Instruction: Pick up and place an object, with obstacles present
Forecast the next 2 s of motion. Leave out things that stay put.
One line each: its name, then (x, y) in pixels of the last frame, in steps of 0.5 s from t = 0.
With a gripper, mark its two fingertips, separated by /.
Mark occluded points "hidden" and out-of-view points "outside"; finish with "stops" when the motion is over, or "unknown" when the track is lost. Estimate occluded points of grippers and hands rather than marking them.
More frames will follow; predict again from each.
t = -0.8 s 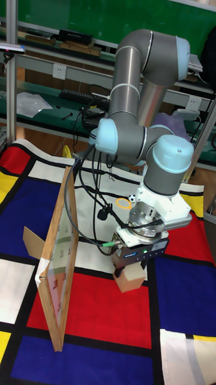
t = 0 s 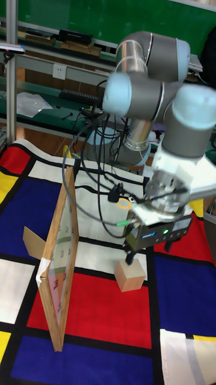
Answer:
robot gripper: (128, 264)/(167, 251) (118, 253)/(158, 243) (108, 242)/(148, 235) (101, 233)/(141, 229) (98, 241)/(139, 240)

